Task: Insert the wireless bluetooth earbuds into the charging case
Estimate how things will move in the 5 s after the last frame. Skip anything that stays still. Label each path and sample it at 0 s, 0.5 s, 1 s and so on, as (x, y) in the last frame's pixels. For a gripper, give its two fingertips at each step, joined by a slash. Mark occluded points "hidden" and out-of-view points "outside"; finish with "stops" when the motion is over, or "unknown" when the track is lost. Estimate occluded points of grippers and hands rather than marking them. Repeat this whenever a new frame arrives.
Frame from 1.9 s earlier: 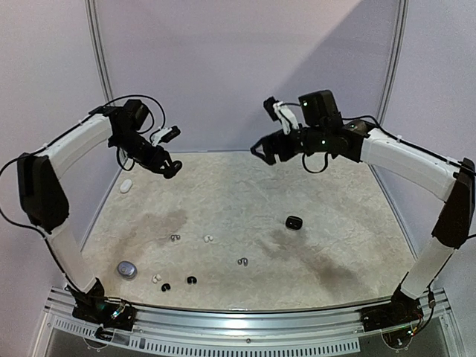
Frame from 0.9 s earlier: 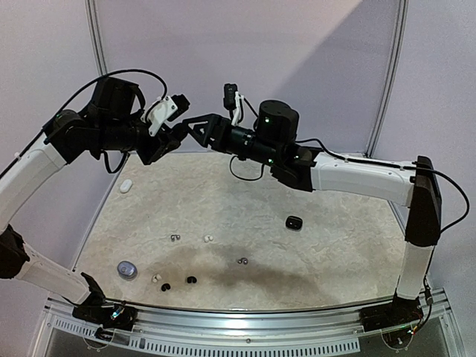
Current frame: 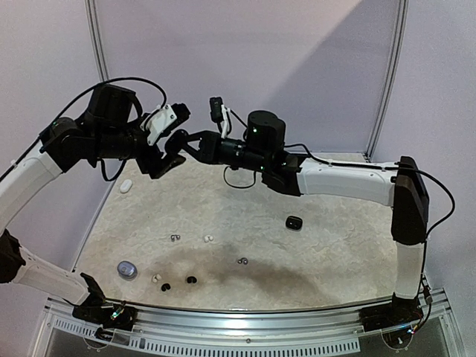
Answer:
black oval charging case: (176, 142) (201, 175) (188, 199) (182, 181) (176, 163) (171, 146) (172, 143) (172, 149) (180, 199) (172, 208) (168, 211)
robot's left gripper: (167, 133)/(182, 160) (167, 186)/(168, 218) (183, 199)/(181, 215) (187, 202)/(186, 210) (175, 163)/(175, 169) (175, 154)/(173, 160) (176, 151)/(175, 157) (176, 152)/(175, 158) (161, 195)/(158, 230) (165, 212)/(164, 233) (166, 211)/(166, 219)
robot's right gripper: (179, 140)/(183, 141) (203, 179)/(204, 173) (192, 203)/(190, 194) (192, 203)/(191, 192) (195, 192)/(198, 167) (188, 147)/(189, 134) (178, 148)/(178, 140) (174, 150)/(174, 144) (187, 204)/(187, 194) (179, 216)/(178, 206) (175, 219)/(174, 209)

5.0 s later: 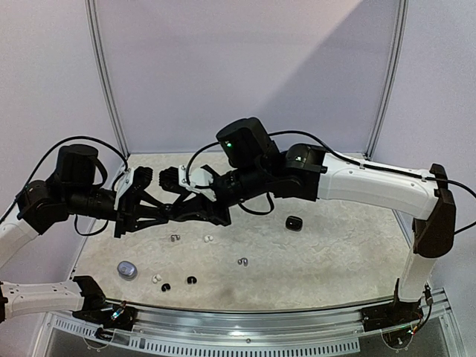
black oval charging case: (168, 211) (165, 200) (148, 193) (133, 188) (130, 187) (127, 190) (127, 192) (129, 197) (132, 204) stops
robot's left gripper: (167, 211)/(166, 219) (160, 201)/(161, 208) (143, 195)/(143, 201) (128, 191)/(129, 196) (127, 192)/(127, 197) (126, 189)/(129, 203) (127, 194)/(128, 200) (130, 199)/(132, 207) (132, 206)/(134, 214) (133, 209)/(135, 217) (134, 212)/(136, 221)
robot's right gripper: (175, 219)/(174, 209) (183, 215)/(186, 191) (156, 191)/(159, 174) (140, 191)/(143, 176) (138, 195)/(139, 191) (137, 197)/(137, 192) (135, 200)/(136, 195) (136, 206)/(138, 193) (136, 211)/(138, 200) (138, 213)/(140, 203) (136, 204)/(139, 194)

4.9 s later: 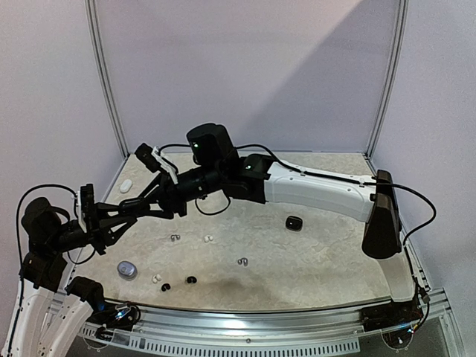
black oval charging case: (135, 207) (134, 205) (133, 205) (133, 204) (132, 202) (133, 202) (131, 197) (130, 196) (131, 197) (134, 200) (136, 205)
robot's left gripper: (133, 210)/(135, 219) (133, 209)/(134, 217) (132, 205)/(134, 213) (132, 205)/(134, 212) (132, 204)/(133, 211) (134, 205)/(135, 216) (128, 198)/(129, 207) (128, 198)/(129, 205) (129, 198)/(130, 206) (131, 202)/(132, 210) (133, 210)/(134, 219)
robot's right gripper: (137, 209)/(140, 199) (139, 190)/(143, 180) (144, 194)/(148, 176) (141, 204)/(142, 191) (140, 204)/(140, 198) (141, 203)/(141, 196) (140, 199)/(140, 193) (140, 199)/(140, 192) (139, 204)/(139, 189) (139, 202)/(140, 187) (137, 196)/(140, 182)

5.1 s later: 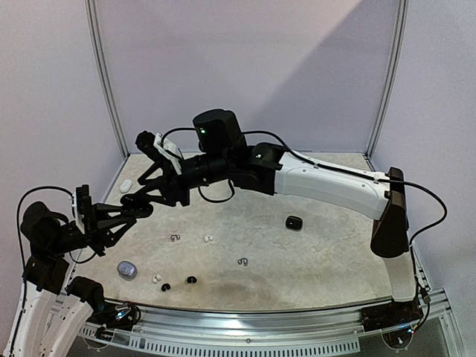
black oval charging case: (137, 206) (133, 196) (131, 189) (122, 184) (117, 182) (117, 182) (117, 181) (117, 182) (122, 188) (133, 206) (139, 211)
black earbud: (192, 280) (192, 280) (192, 280) (192, 280) (192, 280) (192, 280) (191, 281) (191, 283) (193, 272) (178, 207) (158, 212)
robot's left gripper: (133, 210)/(134, 219) (129, 200)/(131, 207) (128, 194)/(129, 200) (118, 189)/(121, 194) (115, 188)/(118, 193) (114, 187)/(118, 193) (114, 187)/(117, 193) (114, 188)/(117, 193) (119, 193)/(121, 200) (130, 208)/(130, 219) (135, 212)/(134, 223)
robot's right gripper: (137, 196)/(140, 182) (137, 193)/(140, 178) (145, 171)/(149, 157) (175, 215)/(180, 208) (189, 269)/(190, 262) (193, 277)/(193, 271) (192, 280)/(192, 274) (191, 285)/(191, 283) (194, 274)/(194, 273) (183, 186)/(183, 185) (162, 213)/(161, 211)

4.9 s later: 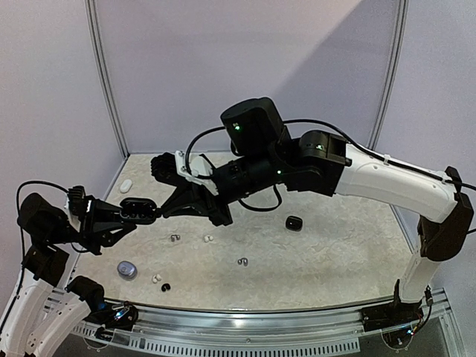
black oval charging case: (138, 211) (141, 211) (142, 212) (144, 213) (144, 211) (130, 200) (116, 188) (103, 177) (98, 175) (92, 173) (90, 172)
black earbud: (159, 213) (146, 205) (146, 209) (146, 211) hidden hidden hidden hidden hidden hidden hidden
robot's left gripper: (135, 212)/(134, 224) (137, 212)/(137, 223) (138, 213)/(138, 223) (139, 214)/(139, 224) (139, 213)/(139, 224) (140, 209)/(140, 218) (129, 194)/(131, 198) (100, 184)/(105, 185) (91, 181)/(97, 182) stops
robot's right gripper: (163, 213)/(163, 211) (149, 205)/(148, 203) (151, 211)/(150, 209) (151, 213)/(151, 211) (152, 218)/(151, 209) (152, 218)/(151, 202) (162, 160)/(168, 142) (163, 247)/(165, 240) (164, 280)/(165, 276) (165, 284)/(166, 279) (164, 291)/(164, 285)

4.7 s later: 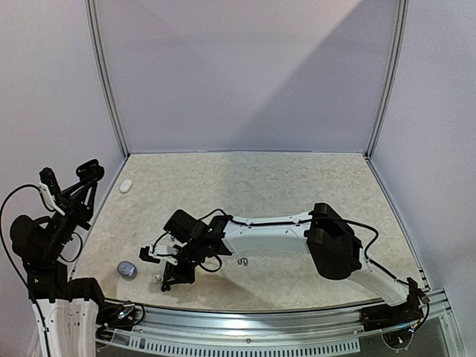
black oval charging case: (90, 172) (90, 171) (90, 171) (90, 171) (91, 172) (92, 172) (91, 170) (93, 171) (96, 171) (108, 186) (120, 205)
black earbud: (166, 287) (165, 291) (164, 292) (165, 292) (165, 293) (165, 293) (164, 293) (161, 281) (157, 267) (145, 223) (134, 178)
robot's left gripper: (89, 180)/(94, 181) (89, 179)/(94, 181) (89, 179)/(94, 181) (89, 179)/(94, 181) (89, 180)/(95, 181) (91, 181)/(96, 183) (90, 179)/(95, 181) (89, 179)/(95, 181) (90, 179)/(95, 181) (103, 186)/(108, 192) (120, 207)/(122, 217)
robot's right gripper: (165, 286)/(166, 280) (166, 294)/(166, 291) (166, 296)/(166, 291) (165, 297)/(165, 291) (165, 297)/(165, 291) (165, 299)/(165, 292) (163, 296)/(163, 291) (163, 294)/(163, 292) (164, 291)/(164, 290) (147, 205)/(147, 203) (120, 173)/(120, 172)

